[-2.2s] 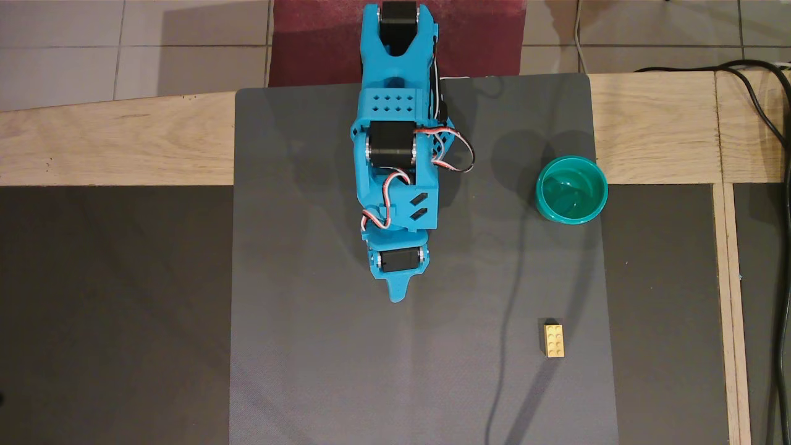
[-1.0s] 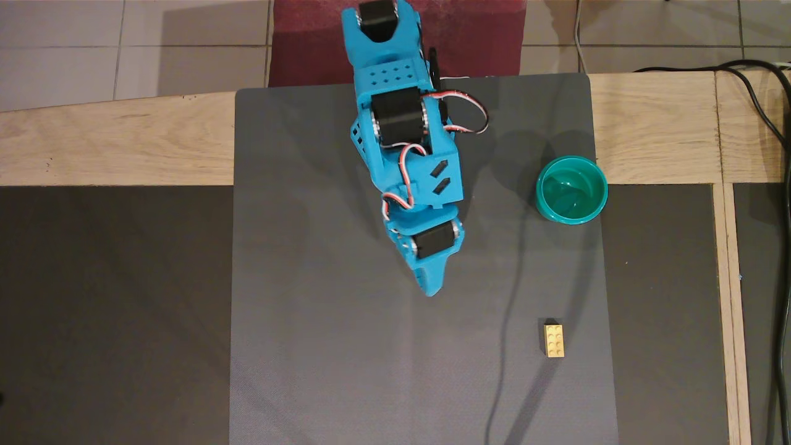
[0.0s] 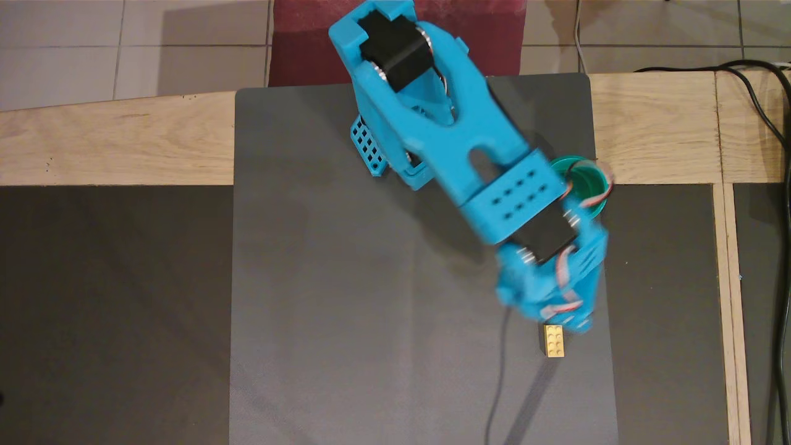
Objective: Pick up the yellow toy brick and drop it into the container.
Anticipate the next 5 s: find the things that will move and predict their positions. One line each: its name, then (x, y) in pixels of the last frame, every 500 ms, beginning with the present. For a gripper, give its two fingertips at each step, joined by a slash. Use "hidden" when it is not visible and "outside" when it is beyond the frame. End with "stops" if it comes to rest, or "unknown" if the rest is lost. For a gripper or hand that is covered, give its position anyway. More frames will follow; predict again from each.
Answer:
yellow toy brick: (554, 340) (554, 340) (554, 340) hidden hidden hidden hidden hidden hidden (585, 249) (581, 223)
blue robot gripper: (526, 303)/(546, 294) (545, 317)/(569, 305) (555, 328)/(582, 316) (546, 336)/(574, 325) (536, 343)/(566, 334) (538, 344)/(564, 337) (543, 342)/(564, 337) (544, 342)/(564, 337) (560, 300)/(582, 294) (574, 250)/(596, 245) (570, 224)/(592, 218)

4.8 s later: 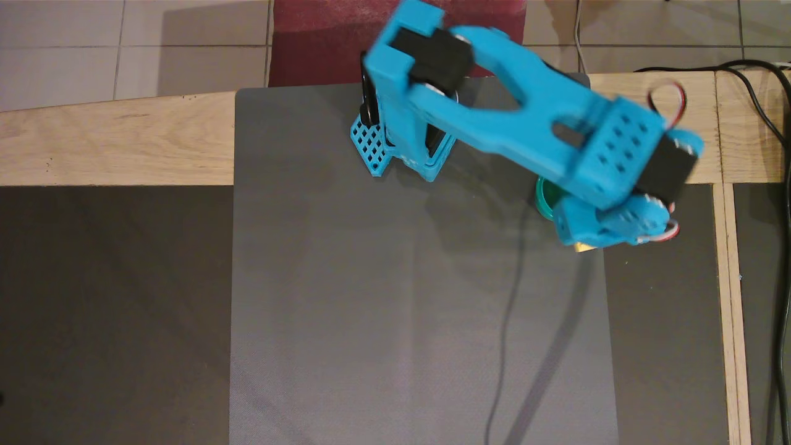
yellow toy brick: (582, 235) (578, 205) (578, 201) (582, 189) hidden (557, 187) stops
blue robot gripper: (571, 236)/(593, 230) (567, 206)/(590, 199) (567, 204)/(590, 197) (571, 192)/(593, 184) (560, 214)/(584, 204) (475, 279)/(478, 269) (418, 286)/(417, 278) (405, 286)/(405, 279) (408, 295)/(408, 288) (410, 304)/(410, 298) (410, 304)/(410, 298)

